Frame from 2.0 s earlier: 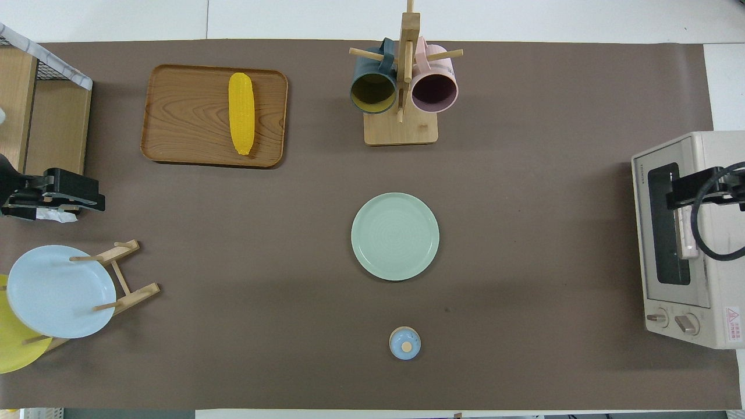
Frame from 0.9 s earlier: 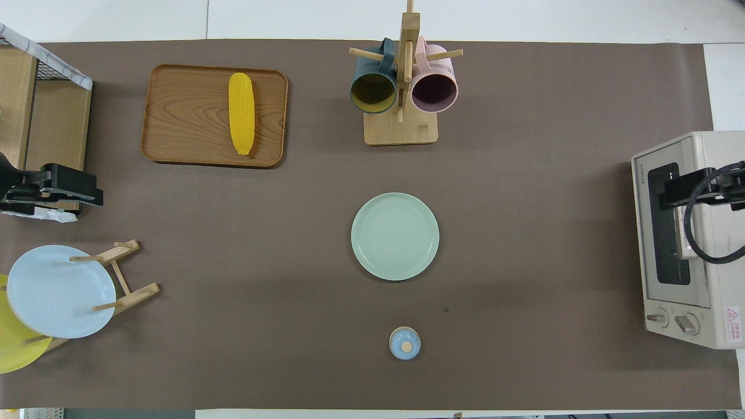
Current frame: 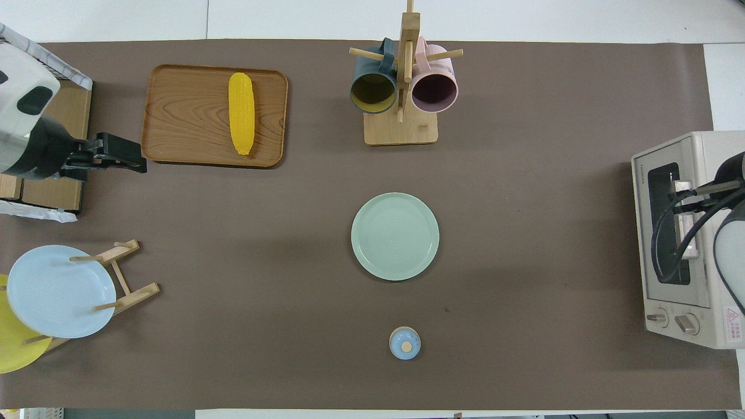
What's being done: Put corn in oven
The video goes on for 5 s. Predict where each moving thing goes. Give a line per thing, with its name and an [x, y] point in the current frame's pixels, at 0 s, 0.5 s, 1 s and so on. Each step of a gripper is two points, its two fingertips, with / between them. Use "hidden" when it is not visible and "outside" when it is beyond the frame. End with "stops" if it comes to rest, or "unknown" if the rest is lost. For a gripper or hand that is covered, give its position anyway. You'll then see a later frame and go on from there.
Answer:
yellow corn cob: [241, 113] [241, 113] [241, 113] [241, 113] [241, 113] [241, 113] [241, 113] [235, 115] [233, 119] [228, 127] [236, 140]
oven door with glass window: [670, 222] [670, 222] [670, 222] [670, 222] [667, 222] [658, 222] [651, 222] [640, 223] [626, 224] [618, 225] [614, 226]
robot's left gripper: [158, 159]/[103, 166] [206, 135]/[158, 140] [236, 110]/[192, 115] [237, 96]/[197, 102] [251, 105]/[212, 109] [252, 102]/[214, 106] [255, 101]/[218, 104] [245, 104]/[223, 106] [243, 105]/[221, 108] [236, 104]/[211, 110] [303, 168]/[277, 176]
robot's right gripper: [683, 208]/[683, 208] [690, 226]/[690, 226] [691, 233]/[691, 233] [692, 233]/[692, 233] [684, 233]/[683, 233] [665, 233]/[665, 233] [652, 232]/[651, 232] [630, 230]/[630, 230] [596, 222]/[596, 222] [582, 221]/[582, 221] [570, 222]/[570, 222]

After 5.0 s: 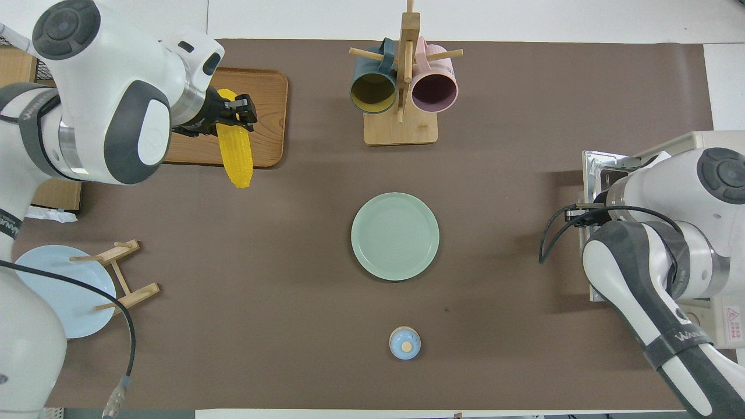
yellow corn cob: [234, 139] [344, 226] [371, 229] [389, 228] stops
robot's left gripper: [301, 167]/[275, 175] [355, 200]/[329, 206] [380, 208]/[356, 212] [398, 208]/[375, 212] [401, 207]/[378, 211] [402, 209]/[374, 214] [407, 209]/[367, 215] [390, 204]/[348, 210] [341, 189]/[295, 196] [227, 169]/[177, 175] [119, 168]/[61, 174]
robot's right gripper: [571, 222]/[570, 222] [561, 224]/[561, 223] [558, 224]/[557, 224] [557, 224]/[557, 224] [557, 224]/[556, 224] [545, 225]/[544, 225] [538, 219]/[538, 219] [551, 225]/[539, 225] [573, 231]/[522, 231] [535, 240]/[480, 237] [428, 227]/[375, 222]

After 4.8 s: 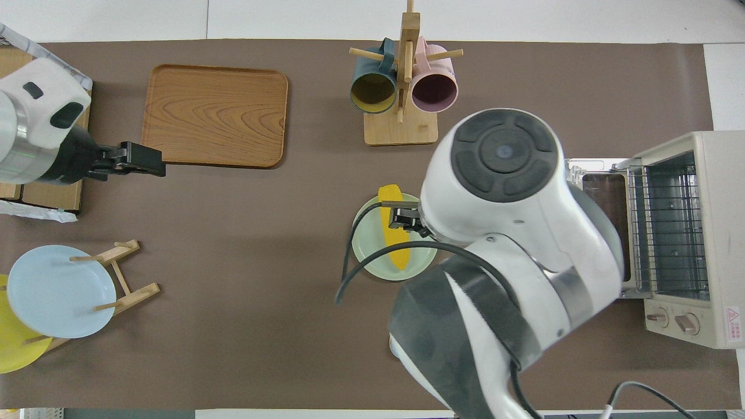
yellow corn cob: [393, 227] [393, 227] [393, 227] [393, 227] [396, 229] [403, 239] [414, 242] [443, 226] [479, 213] [524, 213] [555, 218]
pale green plate: [395, 236] [395, 236] [395, 236] [395, 236] [397, 239] [402, 243] [415, 242] [447, 227] [485, 214] [529, 213] [573, 214]
robot's left gripper: [160, 167]/[106, 172] [91, 172]/[30, 179] [79, 183]/[12, 188] [99, 189]/[35, 192] [104, 184]/[40, 187] stops
robot's right gripper: [481, 234]/[424, 229] [375, 233]/[329, 230] [359, 231]/[317, 231] [364, 240]/[346, 241] [367, 245]/[351, 246] [361, 246]/[360, 246] [375, 248]/[374, 248] [395, 237]/[394, 237] [444, 210]/[443, 210] [482, 222]/[481, 222] [514, 218]/[513, 218]

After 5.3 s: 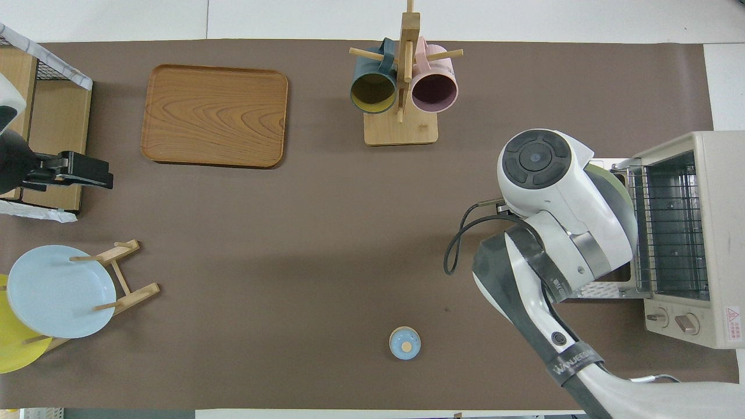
robot's right gripper: [534, 212]/[533, 212] [553, 218]/[553, 218] [576, 222]/[575, 222] [598, 222]/[597, 222] [605, 222]/[604, 223] [615, 222]/[614, 222] [619, 224]/[614, 225] [642, 222]/[598, 230] [606, 218]/[585, 221] [592, 218]/[592, 218] [601, 220]/[600, 220]

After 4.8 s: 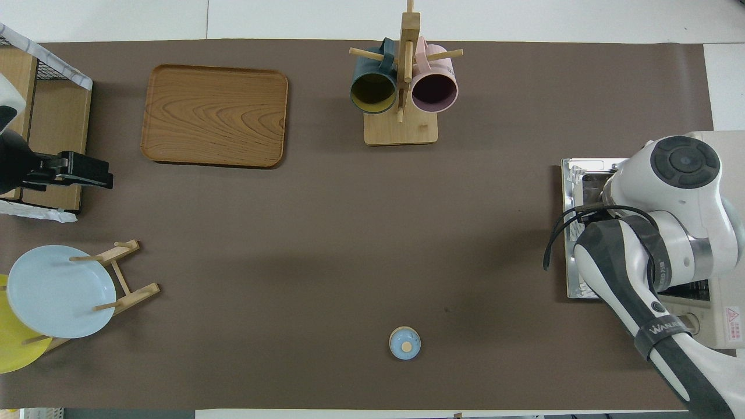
robot's right gripper: [600, 218]/[600, 218] [602, 221]/[601, 221] [614, 221]/[614, 221] [613, 221]/[613, 221] [586, 220]/[586, 220] [567, 233]/[565, 233] [557, 249]/[549, 249] [553, 255]/[552, 255] [552, 258]/[552, 258] [556, 262]/[556, 262] [561, 262]/[561, 262]

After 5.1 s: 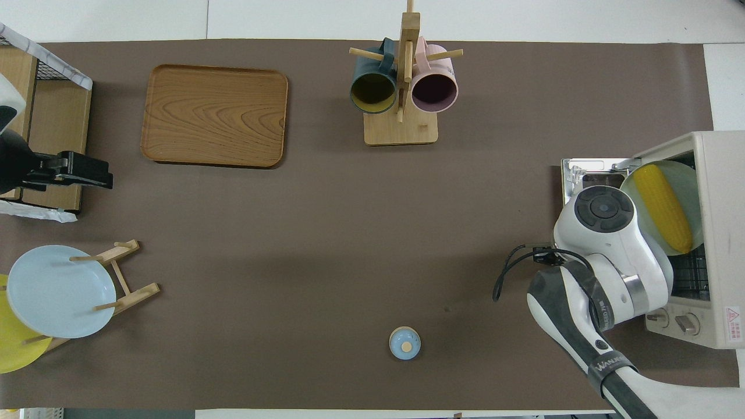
yellow corn cob: [663, 208] [669, 207] [680, 206] hidden hidden hidden hidden hidden hidden hidden hidden
pale green plate: [665, 207] [668, 207] [682, 206] hidden [703, 207] stops
oven door with glass window: [604, 228] [606, 227] [616, 226] [633, 224] [664, 223] [670, 222] stops
robot's right gripper: [562, 263]/[561, 263] [568, 262]/[567, 262] [583, 260]/[583, 260] [610, 254]/[610, 254] [680, 253]/[680, 253] [698, 253]/[698, 253] [699, 253]/[698, 253] [699, 253]/[698, 253] [705, 247]/[705, 247] [706, 233]/[705, 233] [710, 221]/[698, 222]

